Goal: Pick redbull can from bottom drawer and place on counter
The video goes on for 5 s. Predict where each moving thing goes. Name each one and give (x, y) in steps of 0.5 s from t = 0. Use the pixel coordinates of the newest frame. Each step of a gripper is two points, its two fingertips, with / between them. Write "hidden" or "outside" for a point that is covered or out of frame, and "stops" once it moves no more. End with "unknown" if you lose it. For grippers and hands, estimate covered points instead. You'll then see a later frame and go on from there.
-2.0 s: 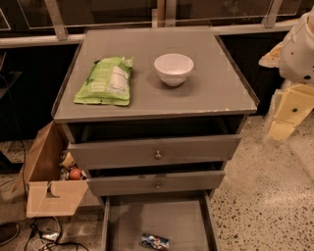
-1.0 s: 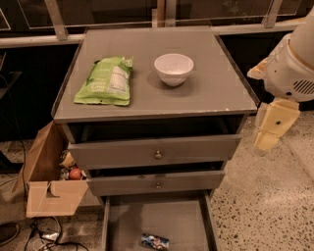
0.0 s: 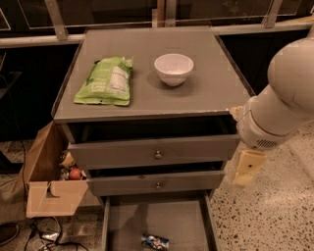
robot gripper: (237, 186)/(230, 111) (236, 190)/(228, 116) (229, 202)/(221, 128) (220, 215)/(213, 143) (213, 226)/(208, 152) (205, 238)/(201, 168) (200, 242)/(198, 175) (196, 242)/(195, 178) (191, 242)/(193, 182) (186, 246)/(189, 187) (183, 249)/(185, 195)

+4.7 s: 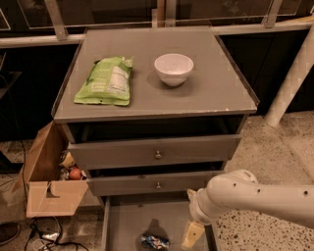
robot gripper: (184, 249)/(188, 191) (182, 249)/(184, 197) (176, 249)/(179, 201) (170, 249)/(175, 204) (167, 249)/(174, 206) (162, 249)/(171, 207) (162, 249)/(171, 210) (163, 249)/(172, 214) (161, 249)/(170, 214) (157, 249)/(167, 214) (153, 249)/(164, 214)

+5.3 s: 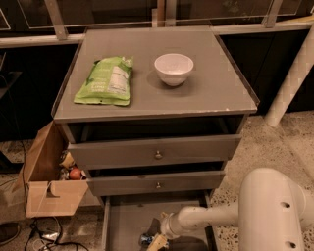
blue and silver Red Bull can: (155, 242) (155, 242) (155, 242) (155, 242) (155, 242) (155, 242) (155, 242) (156, 239) (158, 235) (158, 237) (158, 240)
robot gripper: (150, 249)/(162, 214) (150, 249)/(162, 216) (153, 249)/(161, 223) (147, 249)/(157, 219) (148, 249)/(157, 220) (148, 249)/(158, 221) (147, 249)/(158, 221) (148, 244)/(157, 222) (149, 237)/(156, 223) (149, 239)/(156, 225) (149, 242)/(155, 228)

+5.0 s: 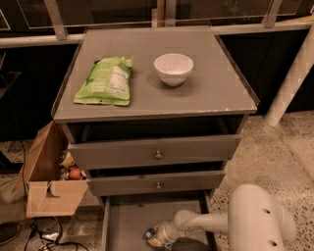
blue and silver Red Bull can: (158, 240) (157, 236) (158, 234) (161, 232) (169, 230) (182, 229) (186, 227) (186, 219) (197, 208) (199, 206) (206, 203)
robot gripper: (149, 242)/(155, 228) (147, 239)/(153, 225) (148, 237)/(154, 223) (151, 235)/(157, 221) (158, 232)/(166, 220) (171, 229)/(180, 216) (175, 227)/(184, 214) (175, 217)/(184, 205) (184, 205)/(195, 193) (186, 203)/(197, 191) (192, 200)/(204, 188)

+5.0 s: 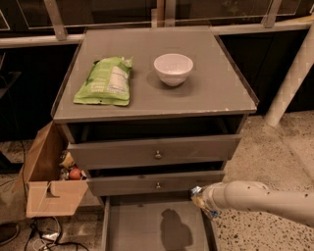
blue and silver Red Bull can: (206, 203) (216, 199) (221, 195) (224, 191) (229, 184) (229, 182) (228, 176) (229, 166) (231, 160) (229, 162) (237, 156)
robot gripper: (192, 200)/(204, 188) (203, 195)/(215, 184) (208, 190)/(220, 179) (210, 185)/(224, 175) (215, 177)/(230, 167) (215, 175)/(230, 163) (214, 169)/(230, 157) (215, 158)/(231, 147) (216, 152)/(232, 140) (214, 154)/(231, 142) (223, 149)/(239, 136)

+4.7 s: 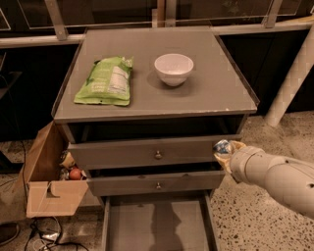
blue and silver Red Bull can: (229, 162) (242, 153) (250, 136) (254, 121) (253, 110) (252, 98) (252, 90) (249, 77) (246, 69) (243, 65) (236, 58)
robot gripper: (214, 154)/(231, 142) (227, 146)/(243, 133) (234, 129)/(252, 114) (238, 115)/(257, 99) (236, 105)/(255, 89) (236, 94)/(254, 78) (236, 85)/(254, 70) (233, 71)/(250, 56) (229, 63)/(247, 48) (225, 59)/(243, 45) (219, 53)/(235, 40)

